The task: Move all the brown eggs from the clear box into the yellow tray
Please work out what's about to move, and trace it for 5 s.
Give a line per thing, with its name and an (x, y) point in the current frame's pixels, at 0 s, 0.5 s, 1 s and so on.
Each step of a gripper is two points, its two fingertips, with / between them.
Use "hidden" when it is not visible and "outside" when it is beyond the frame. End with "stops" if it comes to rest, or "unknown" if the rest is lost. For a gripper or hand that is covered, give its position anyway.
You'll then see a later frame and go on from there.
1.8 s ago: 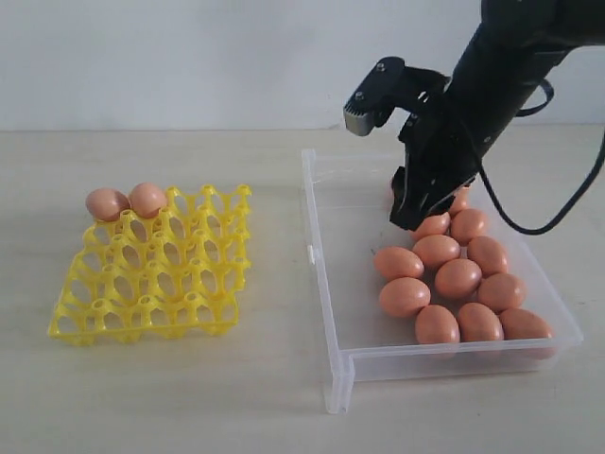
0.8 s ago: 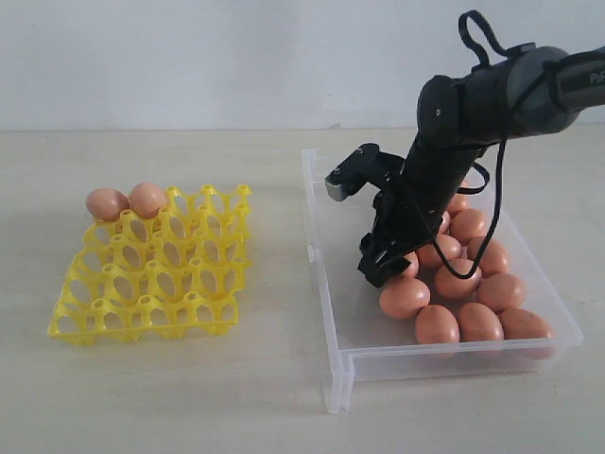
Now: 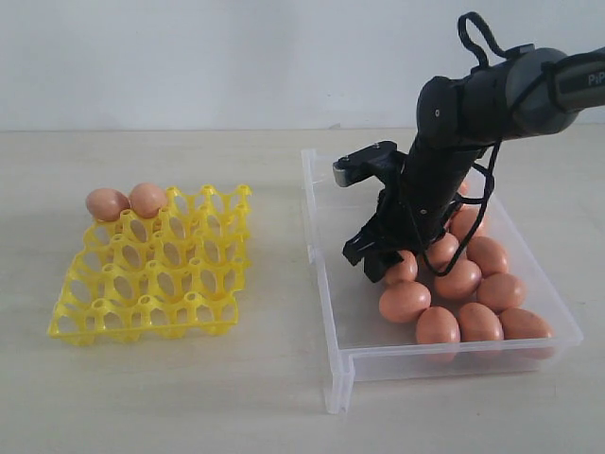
brown egg: (400, 269) (381, 218) (309, 161) (252, 148) (225, 152) (197, 156) (187, 167) (186, 175) (186, 180) stops
robot's right gripper: (372, 275)/(399, 260) (356, 216)/(384, 202) (284, 165)/(314, 148) (173, 99)/(210, 78) (145, 145)/(176, 121) (157, 152)/(185, 130) (162, 163)/(190, 142) (159, 173)/(186, 152) (161, 178)/(187, 156) stops

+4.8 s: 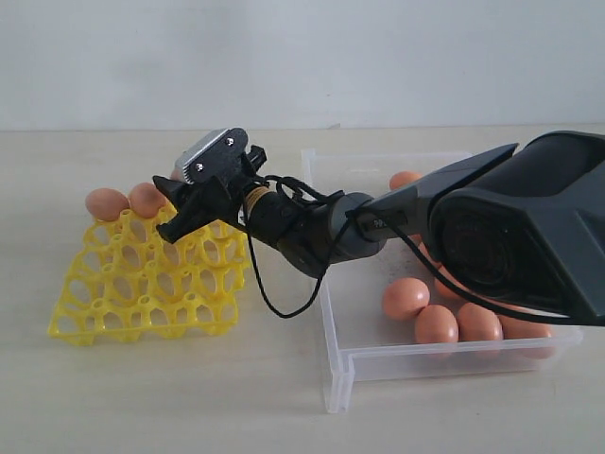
brown egg: (187, 183) hidden (185, 198) stops
brown egg: (406, 297) (406, 297) (406, 297) (406, 297) (406, 297) (406, 297) (406, 297) (403, 293) (400, 287) (363, 250) (262, 153)
robot's right gripper: (160, 178)/(187, 157) (154, 185)/(188, 158) (147, 159)/(183, 134) (208, 144)/(209, 144) (328, 188)/(328, 188) (450, 278)/(450, 278) (417, 242)/(417, 241) (415, 313)/(400, 261) (398, 323)/(389, 278) (365, 261)/(371, 227) (241, 164)/(263, 138)

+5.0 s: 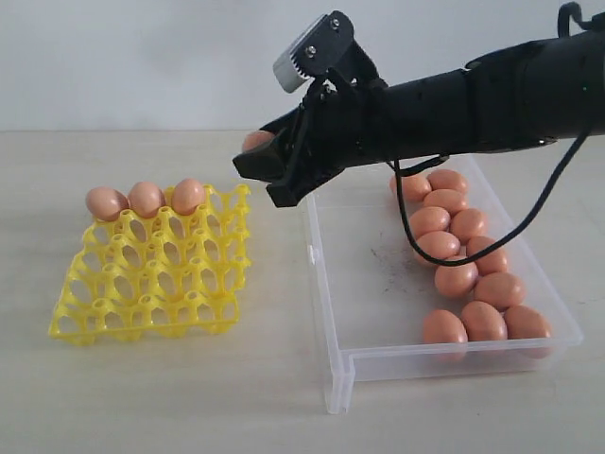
brown egg: (262, 153) (218, 168) (342, 201) (301, 180) (260, 160) (219, 140) (229, 153) (216, 165) (214, 168) (214, 172) (214, 176)
robot's right gripper: (241, 164)/(263, 138) (191, 171)/(213, 154) (312, 201)/(339, 184) (304, 30)/(343, 22) (239, 104)/(270, 87) (197, 141)/(220, 124) (213, 150)/(236, 141) (196, 163)/(221, 152) (196, 168)/(221, 159) (200, 168)/(225, 160) (200, 176)/(226, 164)

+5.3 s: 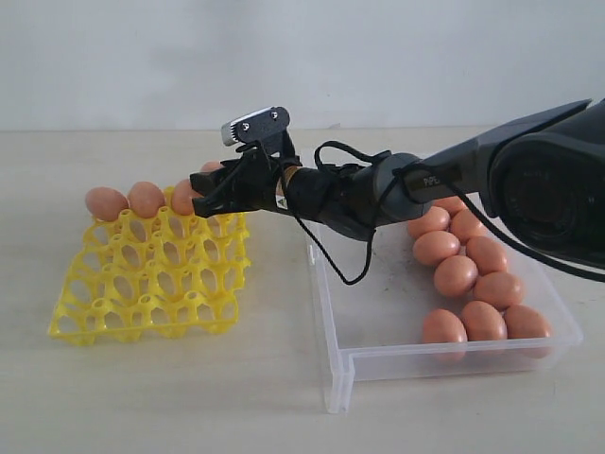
brown egg: (215, 179) (213, 184) hidden hidden (217, 200) stops
robot's left gripper: outside outside outside outside outside outside outside (70, 245)/(72, 246) (46, 254)/(49, 256) (5, 248)/(8, 249) (4, 250)/(8, 251)
robot's right gripper: (197, 178)/(223, 167) (195, 185)/(220, 173) (193, 191)/(217, 176) (189, 192)/(220, 176) (179, 156)/(197, 141) (194, 208)/(194, 208) (302, 254)/(302, 254) (446, 223)/(446, 223) (437, 135)/(437, 135) (412, 186)/(412, 186) (336, 165)/(336, 165)

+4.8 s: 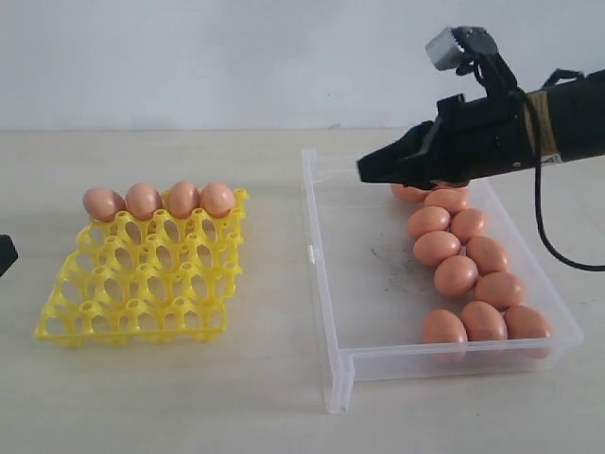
brown egg: (437, 248) (437, 248) (437, 248) (437, 248) (437, 248) (437, 248) (437, 248) (422, 250) hidden hidden (205, 141)
robot's left gripper: (4, 250)/(8, 251) (5, 250)/(9, 252) (5, 251)/(9, 253) (7, 247)/(10, 248) (11, 250)/(15, 252) (11, 252)/(14, 254) (10, 253)/(14, 255) (10, 254)/(14, 256) (10, 255)/(14, 257) (10, 257)/(13, 259) outside
robot's right gripper: (359, 169)/(359, 169) (361, 133)/(361, 133) outside (564, 107)/(564, 107) (486, 165)/(489, 164) (419, 238)/(447, 214) (433, 249)/(444, 214) (427, 276)/(433, 241) (420, 270)/(426, 235) (382, 238)/(400, 215) (158, 155)/(180, 132)

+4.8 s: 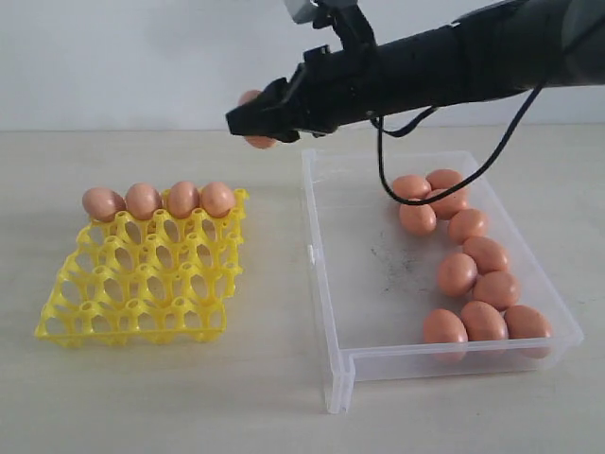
brown egg: (258, 119) (126, 174) (83, 199) (205, 159) (122, 173) (83, 198) (83, 191) (82, 196) (82, 201) stops
robot's right gripper: (238, 127)/(261, 116) (109, 187)/(131, 159) (43, 175)/(73, 176) (178, 161)/(207, 145) (101, 148)/(135, 134) (58, 207)/(86, 182) (61, 186)/(91, 170) (69, 203)/(98, 186) (74, 205)/(102, 189) (62, 208)/(91, 190) (63, 208)/(92, 190)

